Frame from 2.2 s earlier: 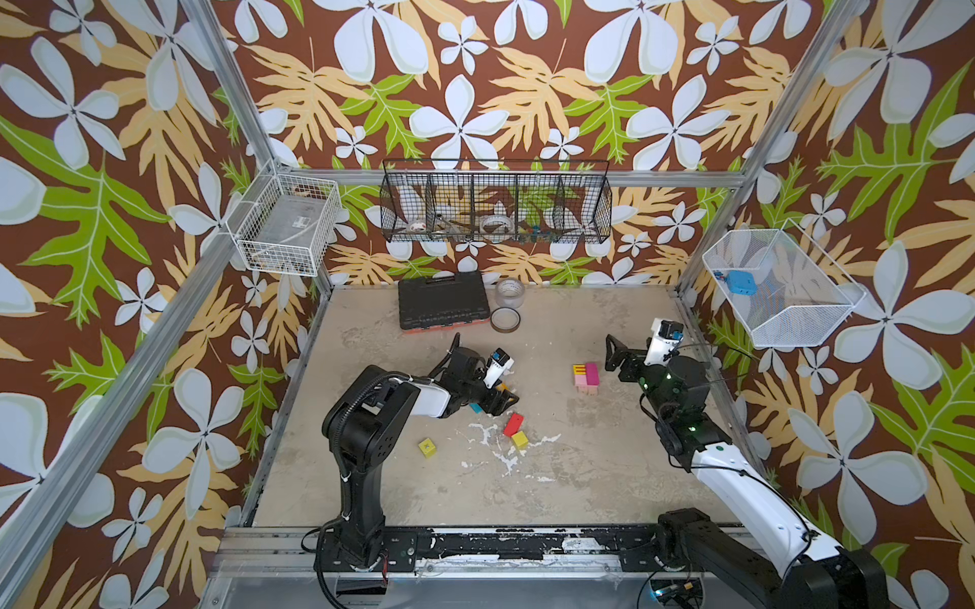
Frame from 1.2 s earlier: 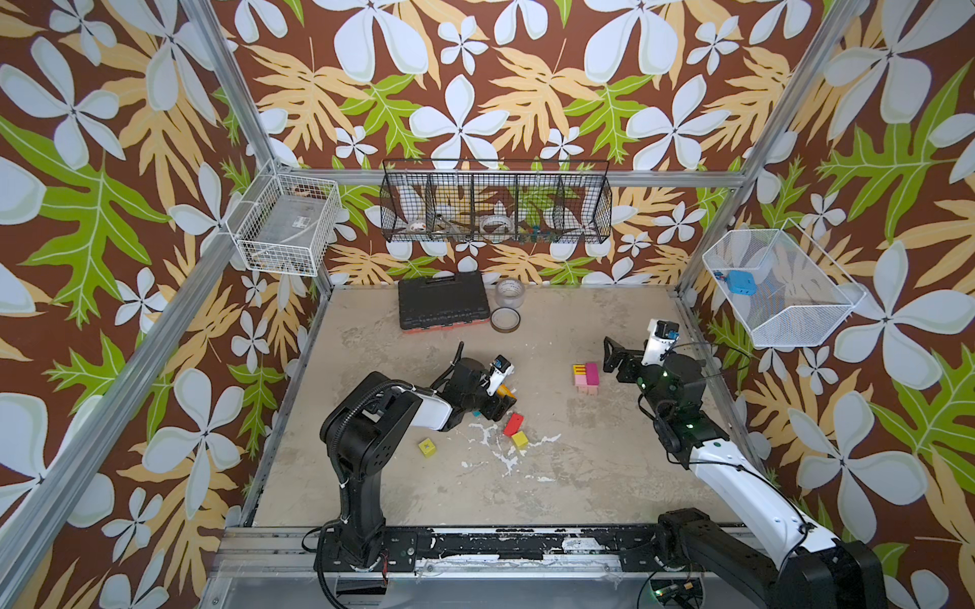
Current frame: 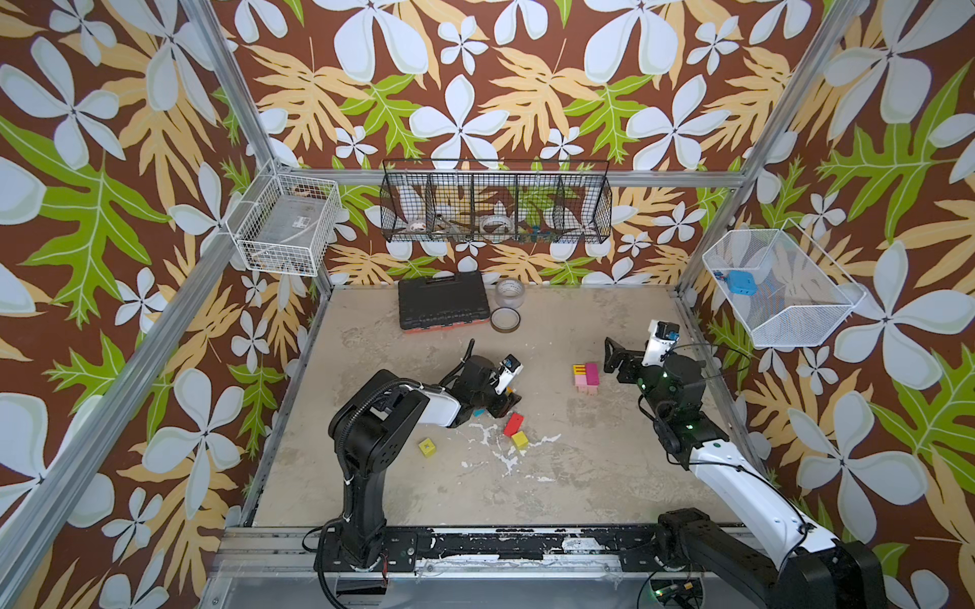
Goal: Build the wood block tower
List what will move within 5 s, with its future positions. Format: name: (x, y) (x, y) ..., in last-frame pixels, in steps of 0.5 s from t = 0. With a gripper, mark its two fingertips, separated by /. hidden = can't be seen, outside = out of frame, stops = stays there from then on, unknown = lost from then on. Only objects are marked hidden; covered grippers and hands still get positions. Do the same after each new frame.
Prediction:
orange cylinder block: (506, 390) (530, 360) (548, 339) (555, 339) (572, 361) (578, 368) stops
robot's left gripper: (506, 384)/(520, 399) (533, 347)/(546, 363) (555, 332)/(564, 349) (563, 337)/(570, 354) (578, 359)/(583, 377) (581, 360)/(586, 379) (586, 362)/(590, 381) (586, 361)/(591, 385) (588, 350)/(596, 382) (544, 361)/(565, 389) (528, 361)/(555, 372)
robot's right gripper: (607, 339)/(645, 342) (611, 338)/(649, 343) (620, 338)/(657, 346) (629, 341)/(663, 353) (628, 341)/(660, 353) (627, 340)/(659, 353) (626, 341)/(658, 353) (626, 340)/(657, 353) (631, 343)/(661, 358) (629, 359)/(652, 374) (612, 359)/(637, 372)

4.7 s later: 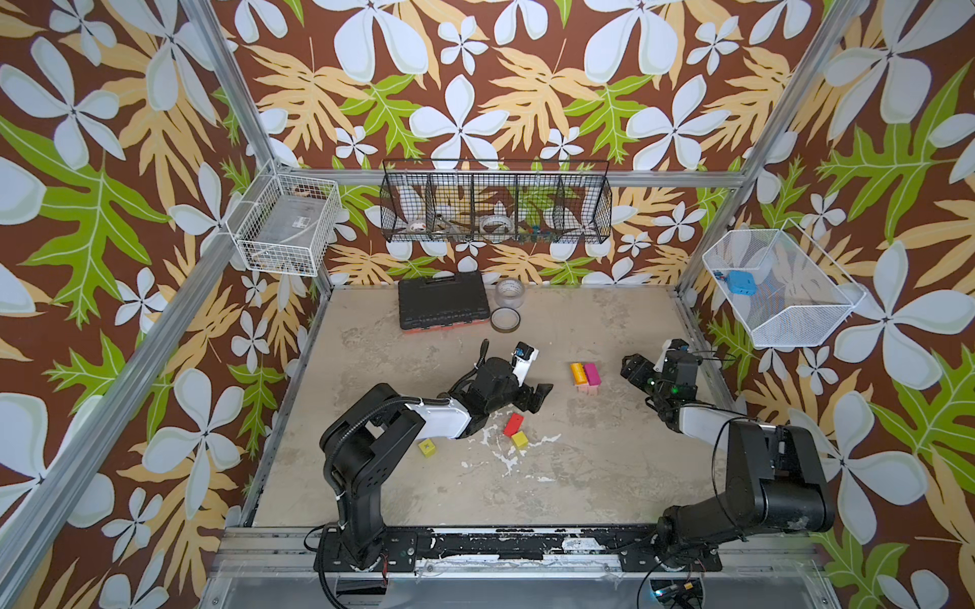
robot's left gripper: (525, 368)/(552, 386) (531, 359)/(558, 368) (537, 363)/(563, 371) (543, 363)/(569, 372) (548, 362)/(573, 370) (547, 366)/(572, 374) (549, 370)/(575, 379) (550, 366)/(576, 375) (546, 363)/(573, 373) (496, 366)/(529, 376) (436, 379)/(466, 383)
robot's right gripper: (624, 358)/(647, 373) (613, 360)/(635, 372) (609, 367)/(628, 376) (607, 368)/(624, 376) (603, 371)/(619, 379) (603, 371)/(618, 378) (602, 371)/(617, 379) (601, 371)/(616, 378) (600, 371)/(615, 378) (613, 363)/(632, 373) (558, 384)/(582, 387)

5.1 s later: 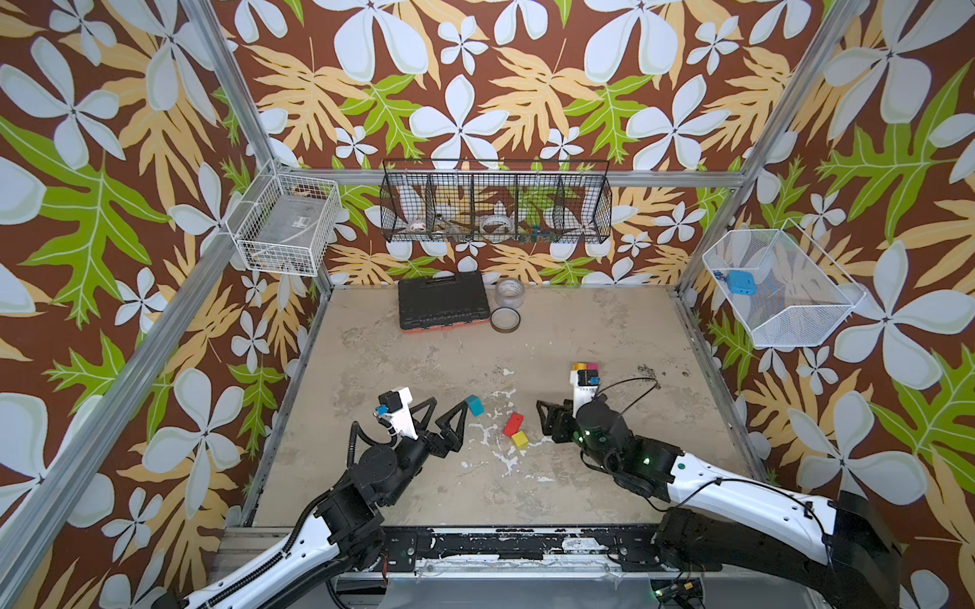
robot's left gripper: (436, 400)/(466, 404) (436, 394)/(468, 400) (423, 396)/(456, 398) (425, 385)/(454, 382) (427, 395)/(468, 402) (431, 417)/(468, 426) (437, 421)/(472, 433) (438, 423)/(473, 437) (439, 424)/(474, 437) (441, 426)/(478, 435) (439, 422)/(476, 430)
robot's right gripper: (538, 403)/(564, 402) (520, 441)/(550, 429) (510, 448)/(537, 434) (508, 445)/(528, 436) (514, 439)/(524, 435) (549, 408)/(560, 407) (590, 388)/(602, 389) (601, 367)/(612, 368) (614, 371)/(625, 372) (599, 365)/(609, 366) (591, 360)/(600, 361)

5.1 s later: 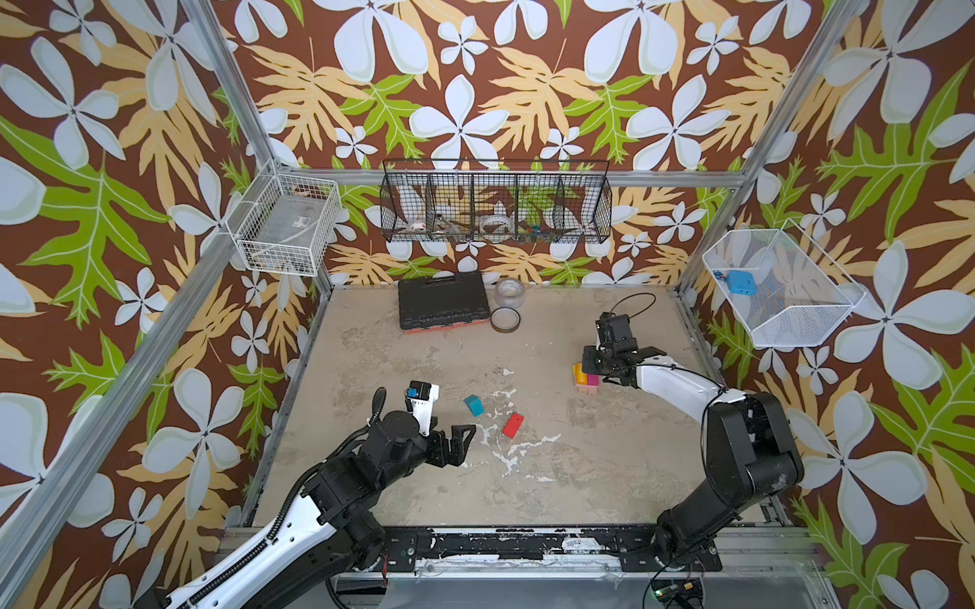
robot's left gripper: (439, 421)/(475, 429) (438, 421)/(474, 429) (437, 420)/(473, 428) (436, 419)/(472, 428) (436, 419)/(472, 428) (436, 419)/(472, 428) (437, 419)/(473, 428) (435, 418)/(471, 427) (423, 408)/(461, 414) (416, 383)/(453, 382) (401, 427)/(437, 409)
robot's right gripper: (587, 359)/(597, 360) (587, 362)/(597, 363) (588, 365)/(598, 367) (589, 367)/(598, 369) (586, 367)/(600, 369) (589, 363)/(606, 365) (571, 355)/(600, 355) (504, 408)/(530, 398) (461, 417)/(484, 406) (522, 409)/(555, 400) (558, 414)/(593, 406)

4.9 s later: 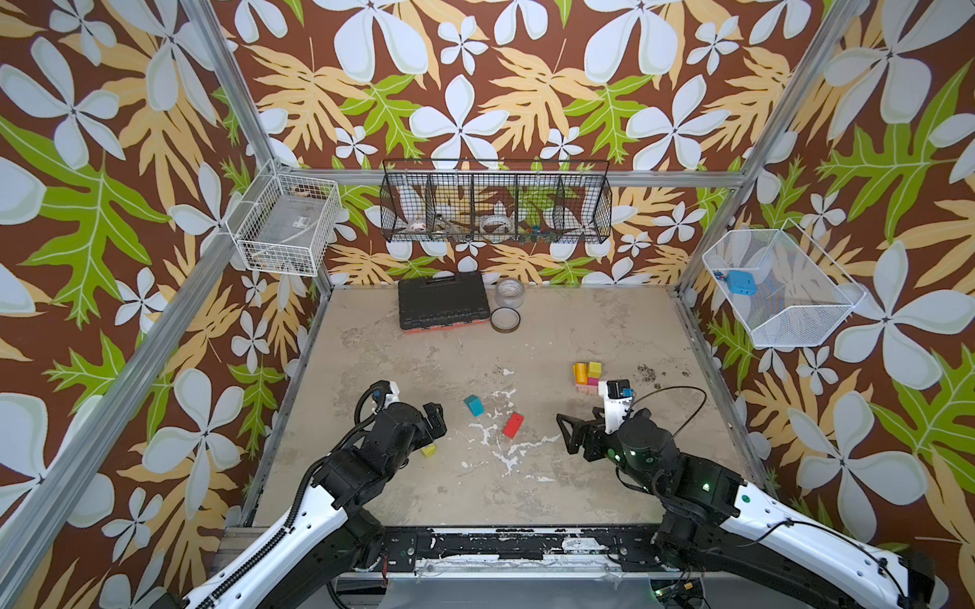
yellow cube: (427, 446) hidden hidden hidden hidden hidden hidden hidden hidden hidden (524, 367)
robot's left gripper: (405, 425)/(440, 408) (391, 447)/(426, 426) (405, 456)/(434, 439) (415, 458)/(439, 445) (416, 455)/(434, 446) (415, 451)/(430, 444) (416, 450)/(428, 444) (445, 392)/(458, 389) (478, 348)/(490, 351) (492, 351)/(502, 359) (520, 362)/(526, 373)
robot's right gripper: (558, 416)/(592, 409) (560, 430)/(598, 420) (565, 433)/(601, 424) (564, 438)/(600, 429) (563, 439)/(599, 430) (563, 440)/(599, 430) (563, 440)/(599, 430) (564, 435)/(601, 427) (564, 437)/(600, 428) (566, 435)/(602, 425) (575, 427)/(614, 421)

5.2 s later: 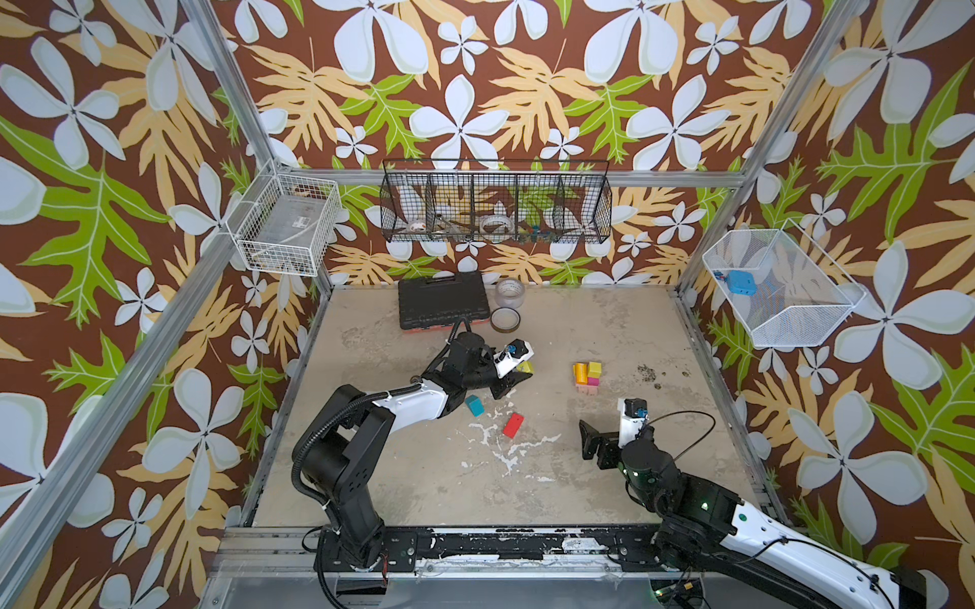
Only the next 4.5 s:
yellow cube: (524, 367) (542, 362) (561, 358) (575, 358) (581, 361) stops
robot's left gripper: (526, 363)/(531, 375) (547, 365)/(550, 376) (570, 353)/(572, 364) (580, 351)/(582, 362) (584, 361)/(584, 372) (585, 365)/(585, 376) (586, 364)/(586, 375) (588, 363)/(589, 374) (588, 361)/(589, 374) (593, 343)/(596, 379)
robot's right gripper: (581, 422)/(620, 419) (599, 416)/(639, 419) (611, 410)/(649, 420) (607, 411)/(645, 421) stops

